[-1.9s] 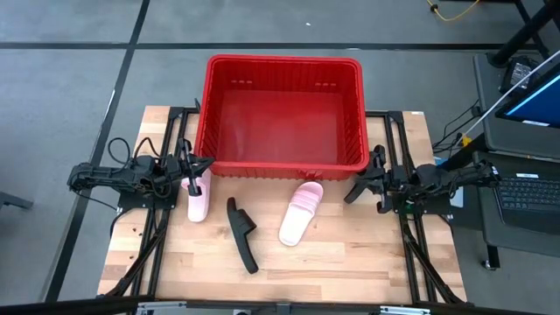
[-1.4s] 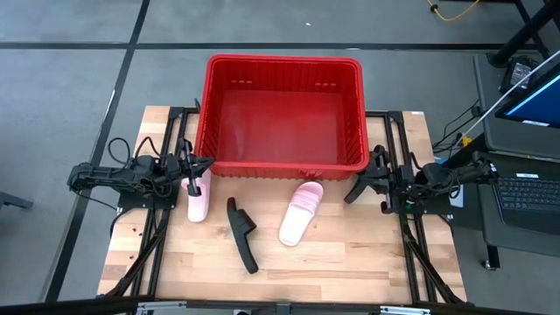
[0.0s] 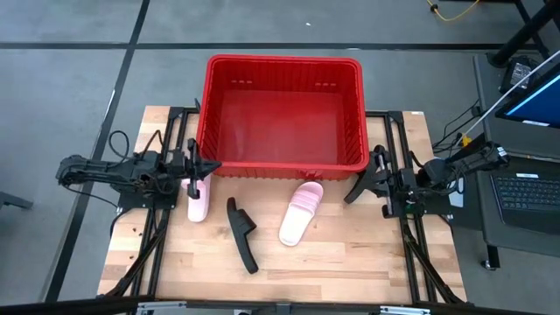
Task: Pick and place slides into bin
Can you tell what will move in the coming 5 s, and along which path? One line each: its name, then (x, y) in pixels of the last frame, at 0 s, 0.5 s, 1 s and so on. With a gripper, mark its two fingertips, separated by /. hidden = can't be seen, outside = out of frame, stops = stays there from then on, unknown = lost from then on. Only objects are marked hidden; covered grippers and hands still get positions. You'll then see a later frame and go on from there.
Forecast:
right gripper: (358, 182)/(358, 179) (350, 178)/(350, 176) (351, 180)/(351, 177) (355, 188)/(355, 186) (356, 189)/(356, 186) (357, 188)/(357, 185) (358, 186)/(358, 183) (358, 189)/(361, 180) (358, 191)/(366, 176) (361, 190)/(370, 173) (363, 190)/(373, 171)

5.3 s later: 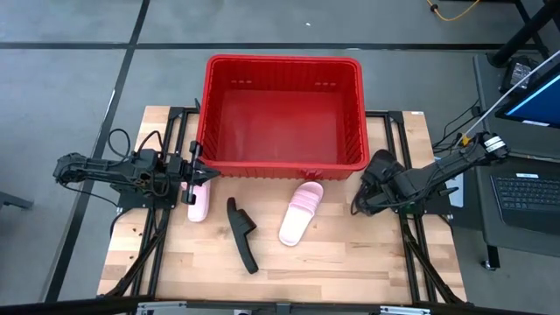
right gripper: (365, 189)/(375, 170) (366, 187)/(380, 169) (366, 187)/(380, 170) (367, 187)/(379, 170) (368, 187)/(380, 171) (370, 189)/(381, 172) (370, 188)/(381, 172) (372, 187)/(380, 173) (374, 184)/(379, 175) stops

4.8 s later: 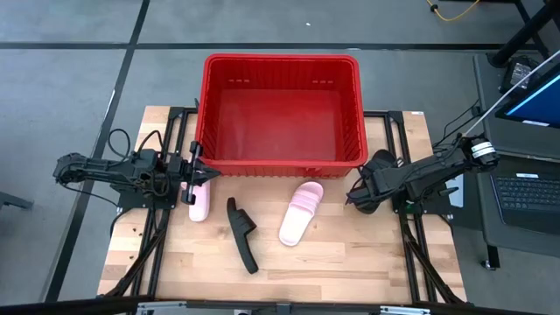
black slide sandal: (375, 180) (375, 180) (371, 188) (367, 196) (363, 207) (356, 219) (345, 221) (336, 211) (338, 205) (335, 181) (332, 154)
right gripper: (375, 182)/(378, 177) (375, 182)/(378, 177) (372, 190)/(374, 185) (369, 198)/(370, 193) (365, 208)/(365, 202) (358, 218)/(357, 213) (348, 219)/(346, 214) (339, 208)/(338, 203) (341, 201)/(339, 196) (339, 177)/(338, 172) (336, 151)/(335, 146)

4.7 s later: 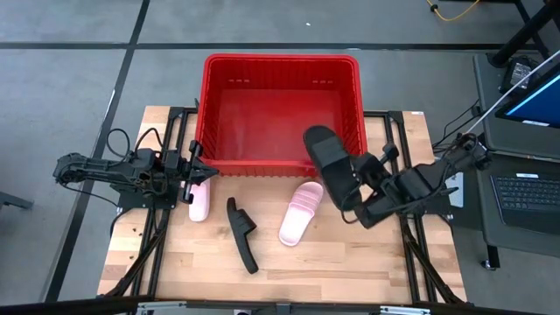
black slide sandal: (333, 168) (331, 144) (330, 121) (331, 111) (329, 108) (326, 109) (323, 112) (321, 115) (323, 118) (323, 121) (324, 123)
right gripper: (338, 164)/(336, 159) (336, 142)/(334, 137) (333, 120)/(333, 115) (335, 111)/(334, 106) (331, 109)/(331, 104) (328, 110)/(328, 105) (325, 112)/(325, 107) (323, 114)/(323, 109) (325, 118)/(325, 112) (325, 120)/(325, 114) (325, 123)/(324, 112)

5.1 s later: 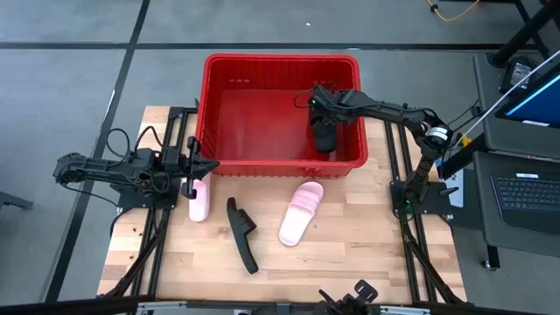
left gripper: (220, 162)/(220, 164) (220, 162)/(220, 164) (220, 162)/(220, 164) (220, 162)/(220, 164) (220, 162)/(220, 164) (220, 162)/(220, 164) (219, 163)/(219, 165) (221, 170)/(221, 173) (234, 175)/(234, 178) (247, 199)/(247, 202) (251, 222)/(252, 226)
right gripper: (325, 123)/(324, 112) (325, 126)/(322, 110) (325, 127)/(322, 108) (325, 125)/(322, 106) (324, 120)/(322, 101) (323, 118)/(322, 101) (320, 122)/(320, 107) (314, 148)/(315, 137) (321, 169)/(322, 164) (322, 201)/(322, 199) (321, 207)/(321, 205)

